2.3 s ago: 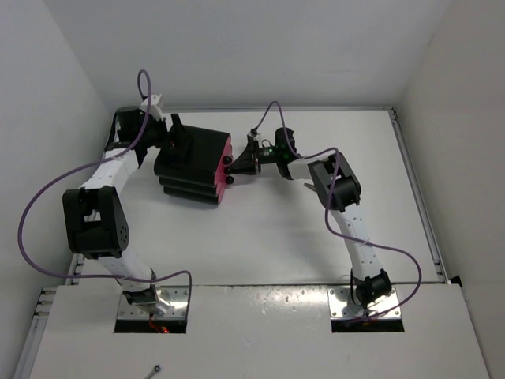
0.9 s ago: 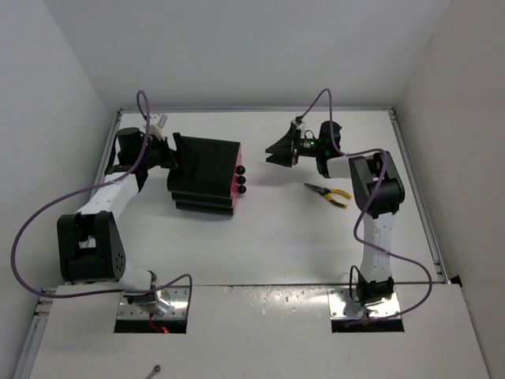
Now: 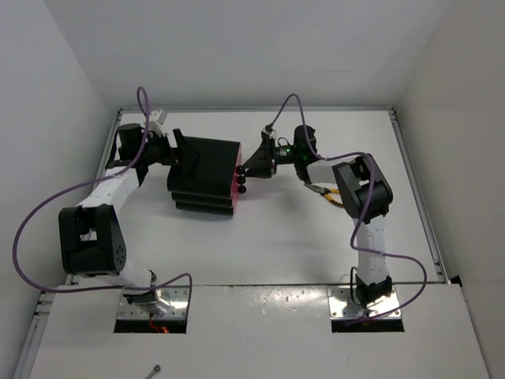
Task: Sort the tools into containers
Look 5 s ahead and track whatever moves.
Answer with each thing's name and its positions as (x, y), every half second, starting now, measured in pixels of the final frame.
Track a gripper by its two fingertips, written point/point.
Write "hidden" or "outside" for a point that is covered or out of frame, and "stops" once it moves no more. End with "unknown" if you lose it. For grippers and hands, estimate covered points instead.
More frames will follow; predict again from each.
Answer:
pink drawer with black knob: (210, 167) (210, 167) (214, 168) (231, 170) (246, 173) (249, 174) (251, 174) (253, 174) (255, 175) stops
robot's right gripper: (243, 168)/(244, 174) (239, 168)/(240, 175) (239, 171)/(240, 174) (259, 174)/(260, 177) (274, 177)/(274, 181) (276, 182)/(277, 185) (278, 180)/(280, 186) (281, 177)/(282, 181) (284, 177)/(285, 182) (288, 179)/(290, 184) (305, 176)/(310, 179)

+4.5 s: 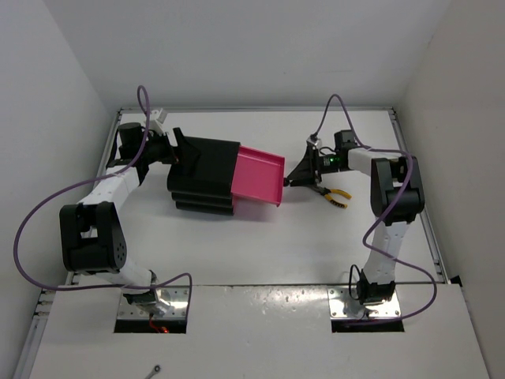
yellow-handled pliers: (328, 195) (328, 195) (328, 195) (328, 195) (328, 195) (329, 194) (334, 189) (319, 160) (291, 165) (265, 174) (258, 175)
robot's right gripper: (288, 179)/(290, 184) (305, 176)/(310, 179) (345, 186)/(350, 183) (343, 190)/(349, 185) (336, 192)/(341, 186) (337, 191)/(339, 188) (347, 192)/(347, 192) (334, 160)/(334, 160) (291, 167)/(291, 166) (274, 174)/(274, 173) (266, 176)/(267, 175)

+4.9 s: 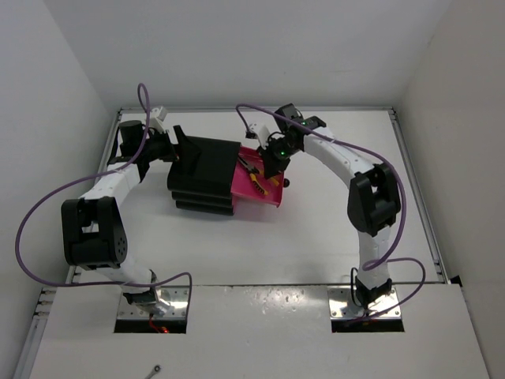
pink drawer with black knob: (257, 176) (257, 176) (257, 176) (257, 176) (257, 176) (257, 177) (257, 176) (245, 172) (233, 171) (224, 170) (215, 170)
yellow-handled pliers: (258, 174) (258, 176) (258, 177) (258, 177) (258, 177) (258, 178) (258, 177) (247, 175) (234, 174) hidden hidden
robot's right gripper: (267, 175)/(267, 175) (263, 175)/(265, 171) (282, 144)/(287, 140) (295, 189)/(296, 196) (292, 187)/(292, 194) (284, 185)/(284, 191) (283, 186)/(283, 188) (274, 181)/(274, 182) (262, 182)/(262, 183) (244, 184)/(243, 184) (241, 184)/(239, 185)

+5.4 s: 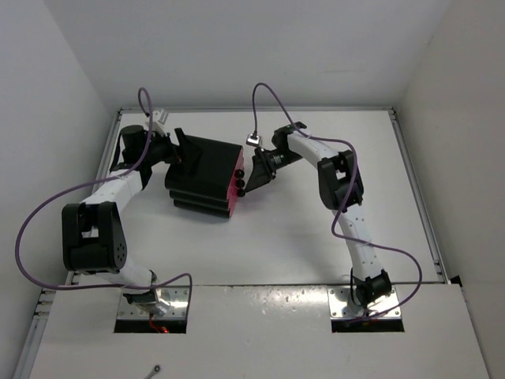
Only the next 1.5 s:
robot's left gripper: (183, 151)/(202, 152) (180, 154)/(200, 155) (160, 158)/(184, 161) (142, 191)/(168, 199)
robot's right gripper: (248, 187)/(247, 190) (273, 175)/(274, 176) (300, 169)/(321, 162) (335, 180)/(361, 173)

